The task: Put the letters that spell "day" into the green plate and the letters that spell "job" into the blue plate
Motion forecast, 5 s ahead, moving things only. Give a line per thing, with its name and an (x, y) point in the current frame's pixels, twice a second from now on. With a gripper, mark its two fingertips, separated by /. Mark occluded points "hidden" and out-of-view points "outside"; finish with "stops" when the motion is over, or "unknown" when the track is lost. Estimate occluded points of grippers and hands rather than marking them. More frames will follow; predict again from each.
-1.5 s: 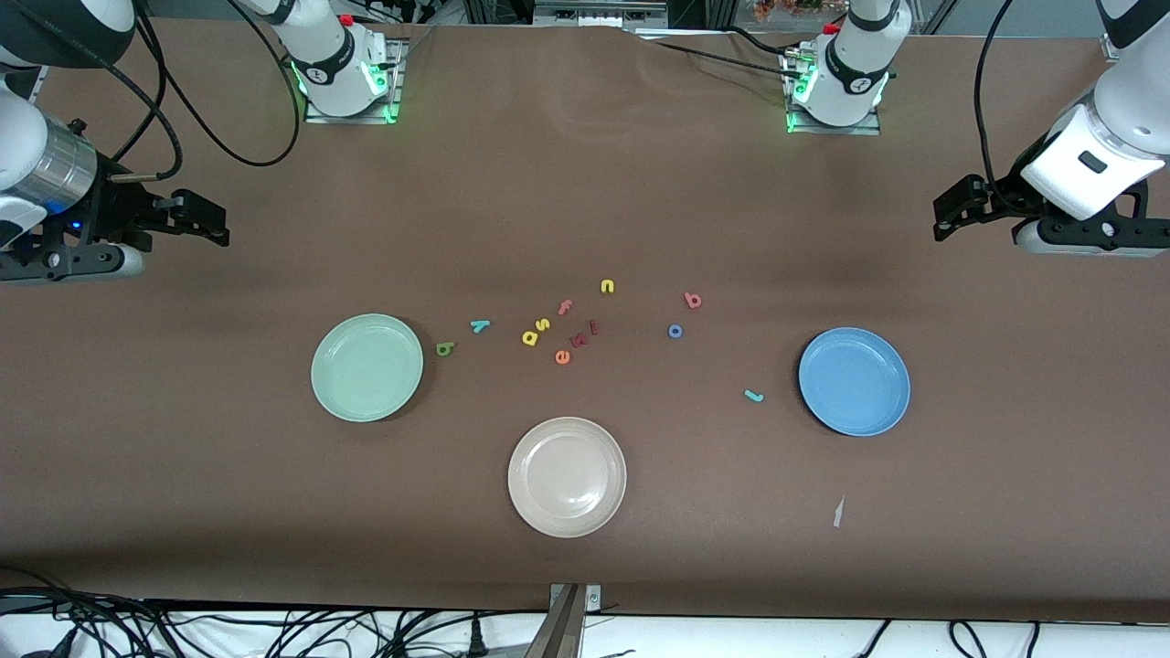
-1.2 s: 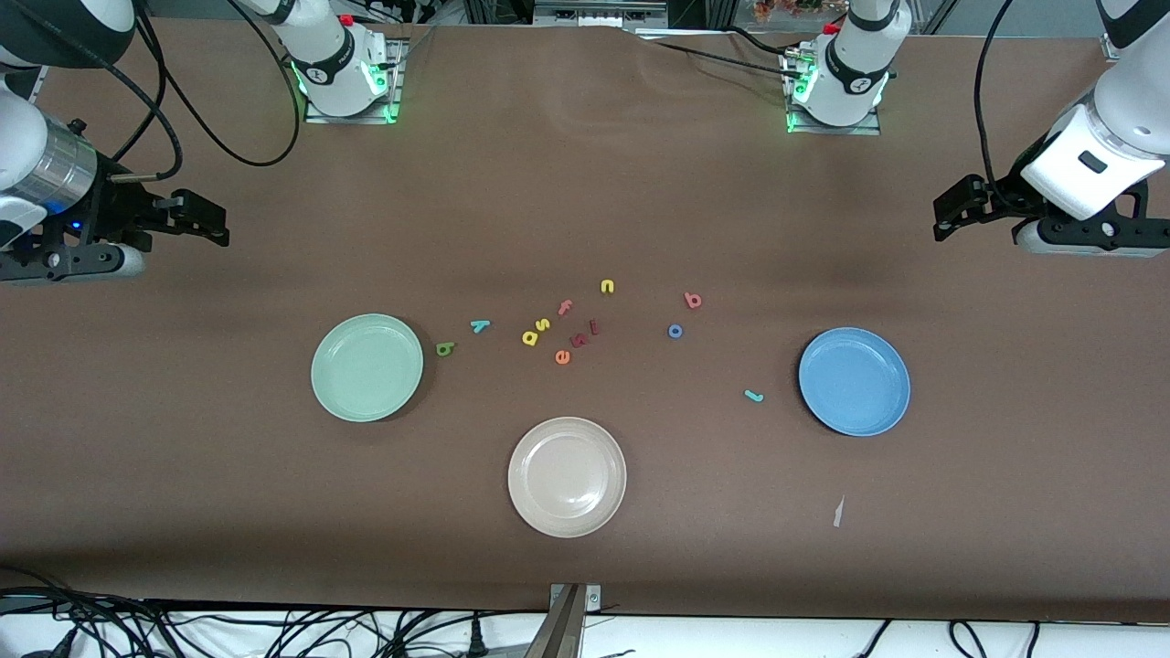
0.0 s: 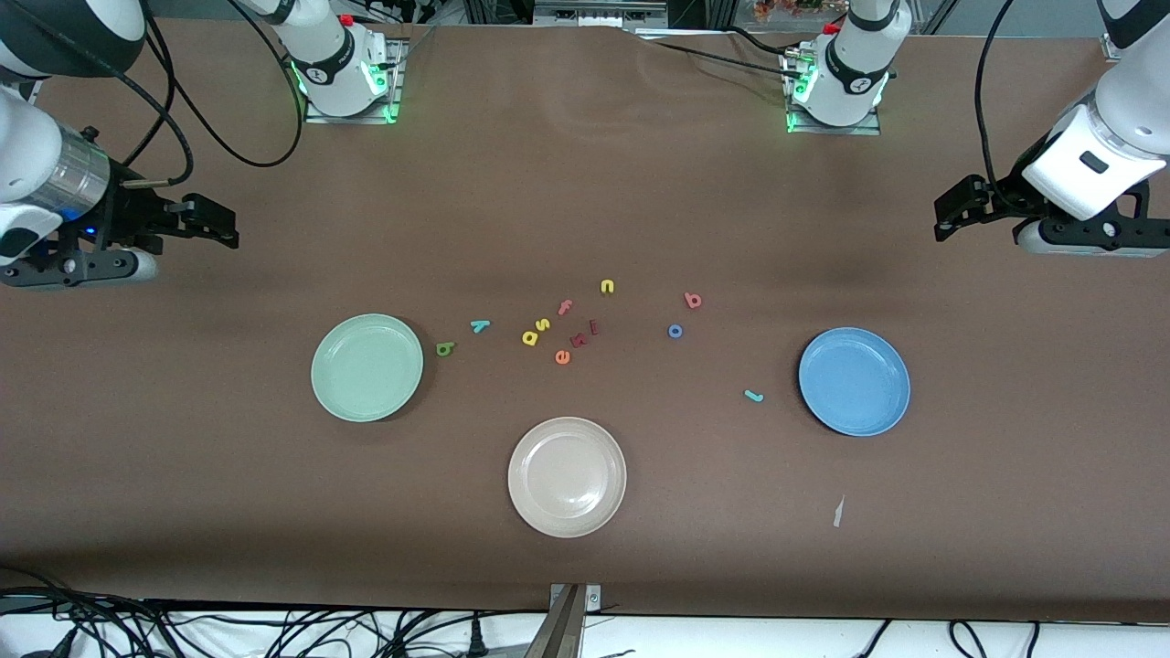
robot's left gripper: (938, 234)/(1010, 237) (924, 235)/(994, 239) (833, 248)/(895, 259) (723, 294)/(777, 295) (676, 318)/(722, 312) (674, 305)/(715, 300) (680, 302)/(703, 299) (687, 302)/(700, 300) (745, 313)/(760, 314) (828, 357)/(843, 362) (833, 370)/(849, 377)
robot's right gripper: (165, 248)/(234, 242) (245, 286)/(309, 279) (326, 322)/(386, 316) (393, 345)/(449, 343) (433, 325)/(483, 318) (461, 320)/(507, 310) (464, 320)/(509, 308) (469, 325)/(511, 313) (477, 326)/(505, 318) (483, 326)/(501, 320) (486, 325)/(498, 322)

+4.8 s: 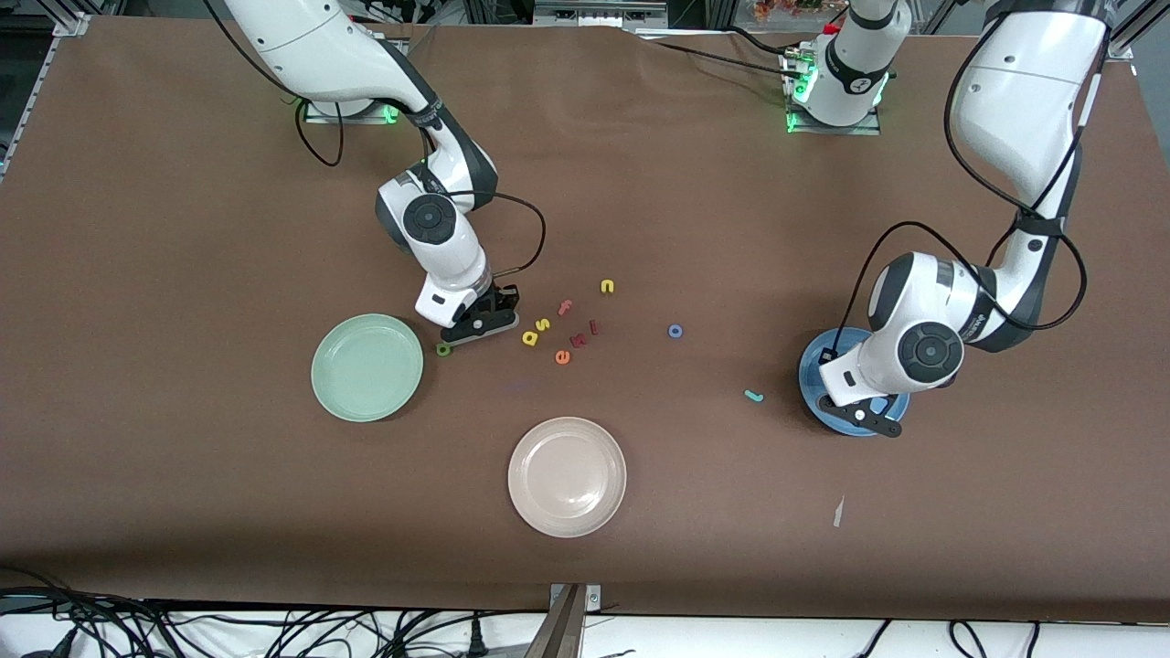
teal letter j: (753, 395) (753, 395) (753, 395) hidden hidden hidden hidden hidden hidden hidden (826, 391)
robot's left gripper: (837, 371)/(852, 377) (822, 371)/(856, 384) (778, 361)/(821, 390) (753, 367)/(779, 410) (744, 374)/(764, 415) (754, 391)/(763, 414) (756, 399)/(760, 406) (813, 397)/(817, 404) (837, 382)/(845, 396) (810, 361)/(839, 401) (728, 337)/(772, 365)
robot's right gripper: (485, 325)/(499, 321) (489, 325)/(493, 323) (487, 324)/(491, 323) (406, 323)/(410, 322) (348, 333)/(372, 326) (345, 340)/(395, 327) (416, 343)/(465, 331) (429, 354)/(469, 344) (436, 357)/(471, 348) (436, 353)/(468, 345) (432, 351)/(462, 344)

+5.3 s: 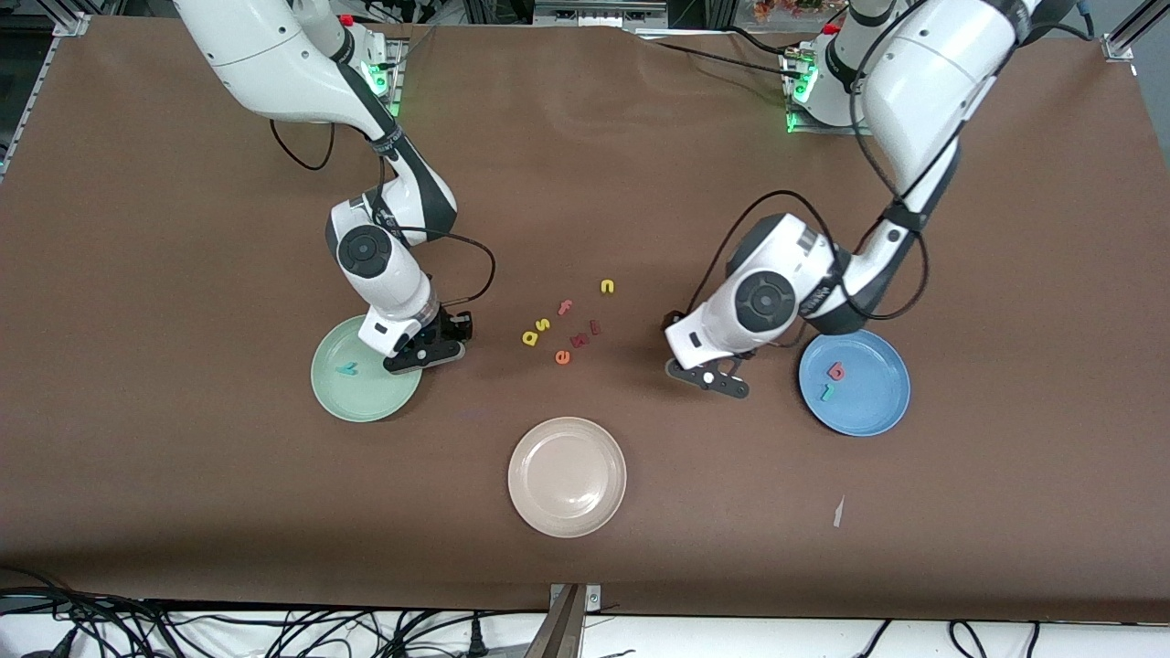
yellow letter a: (530, 338) (530, 338) (530, 338) (530, 338) (530, 338) (530, 338) (530, 338) (530, 338) hidden (382, 352) (381, 358)
robot's left gripper: (677, 332)/(723, 348) (660, 327)/(706, 336) (654, 324)/(695, 332) (665, 328)/(685, 332) (674, 331)/(688, 334) (754, 352)/(768, 357) (846, 352)/(859, 360) (869, 347)/(886, 358) (849, 344)/(894, 372) (880, 314)/(938, 344) (931, 276)/(1005, 293)
robot's right gripper: (435, 351)/(460, 345) (438, 352)/(455, 347) (408, 350)/(427, 345) (352, 362)/(387, 352) (441, 336)/(490, 330) (478, 332)/(523, 339) (506, 331)/(547, 344) (522, 338)/(540, 343) (488, 350)/(502, 353) (350, 346)/(379, 345) (316, 319)/(374, 318)

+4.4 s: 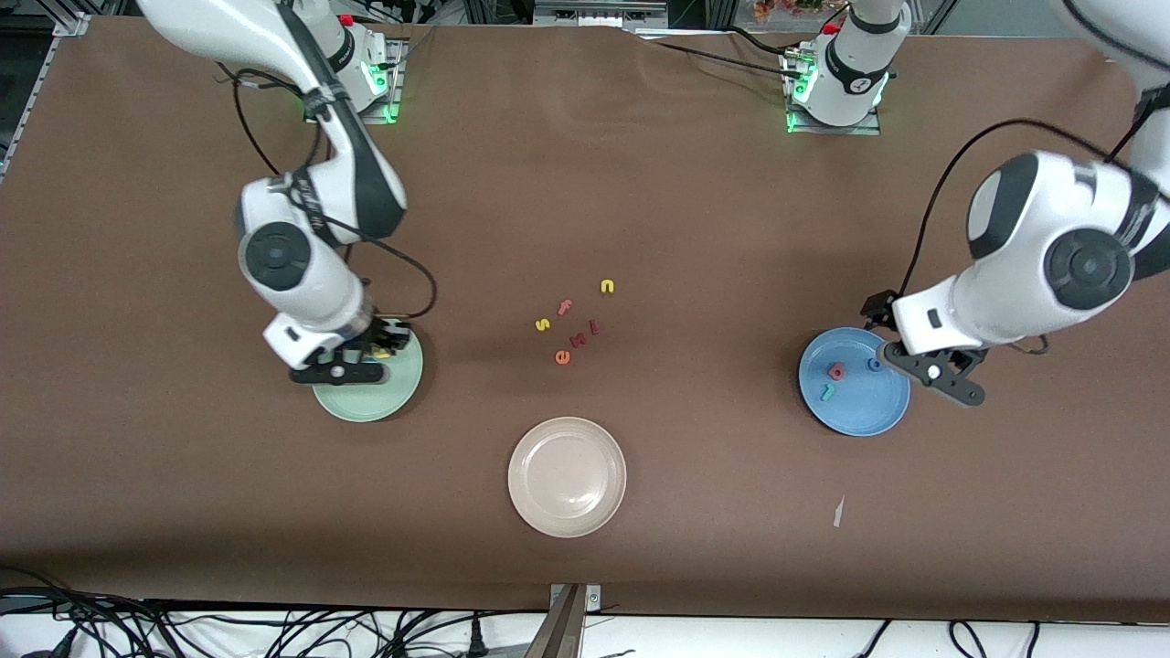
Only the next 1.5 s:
robot's left gripper: (869, 325)/(923, 355) (915, 290)/(985, 313) (940, 260)/(1013, 267) (926, 246)/(998, 250)
robot's right gripper: (375, 350)/(395, 350) (332, 335)/(387, 334) (253, 267)/(316, 270) (169, 214)/(237, 219)

